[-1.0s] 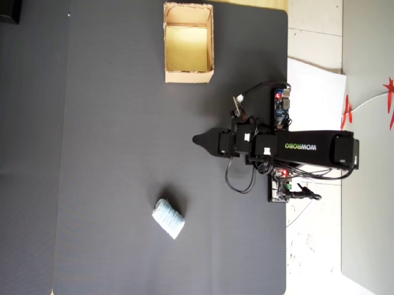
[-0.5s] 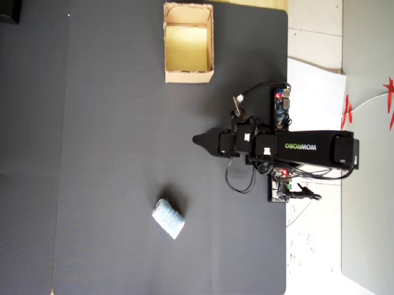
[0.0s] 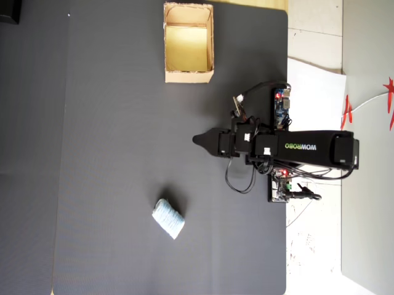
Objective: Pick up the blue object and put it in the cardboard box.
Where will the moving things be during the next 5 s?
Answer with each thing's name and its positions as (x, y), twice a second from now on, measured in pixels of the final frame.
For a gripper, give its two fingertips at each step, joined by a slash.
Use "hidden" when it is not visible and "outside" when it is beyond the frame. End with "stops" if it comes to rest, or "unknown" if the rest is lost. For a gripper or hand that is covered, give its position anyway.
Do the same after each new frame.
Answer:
black robot gripper: (193, 140)/(196, 140) (193, 140)/(196, 140) (193, 140)/(196, 140) (193, 140)/(196, 141) (193, 142)/(196, 142) (195, 158)/(199, 153) (198, 183)/(205, 170) (190, 200)/(197, 186) (182, 217)/(189, 202) (172, 225)/(180, 212) (165, 232)/(175, 215)

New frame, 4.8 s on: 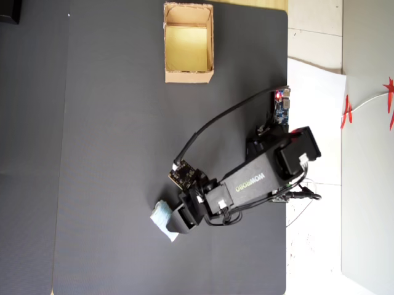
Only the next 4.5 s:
light blue yarn spool: (166, 221) (167, 218) (171, 208) (175, 199) (177, 149) (178, 74) (188, 54) (196, 42) (200, 37) (200, 36)
black robot gripper: (167, 228)/(176, 214) (163, 238)/(174, 217) (166, 225)/(176, 210) (170, 213)/(178, 202) (171, 159)/(179, 159) (171, 68)/(177, 92) (181, 42)/(180, 69) (187, 24)/(182, 55) (180, 48)/(181, 71) (180, 109)/(184, 116)

